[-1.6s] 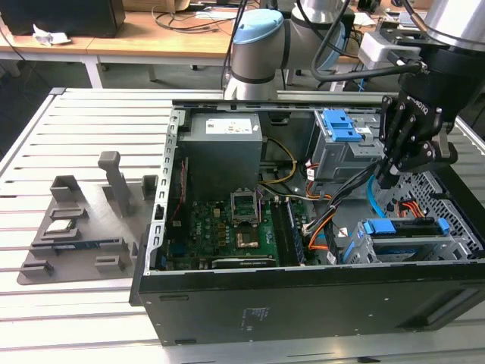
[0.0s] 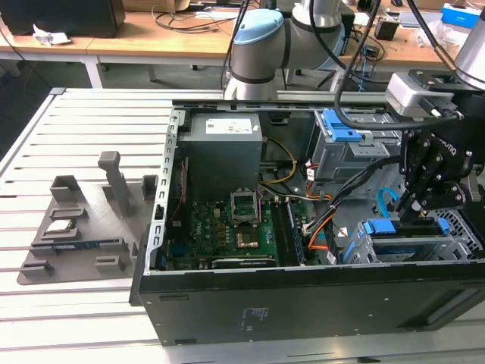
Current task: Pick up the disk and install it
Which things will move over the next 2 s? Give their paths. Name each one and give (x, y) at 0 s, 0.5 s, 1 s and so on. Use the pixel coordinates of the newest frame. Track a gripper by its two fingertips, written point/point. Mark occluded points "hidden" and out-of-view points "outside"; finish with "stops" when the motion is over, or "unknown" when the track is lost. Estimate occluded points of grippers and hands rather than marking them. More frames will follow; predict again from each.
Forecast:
black robot gripper: (405, 220)/(400, 212) (408, 224)/(402, 217) (409, 228)/(401, 215) (415, 218)/(406, 206) (420, 208)/(411, 197)

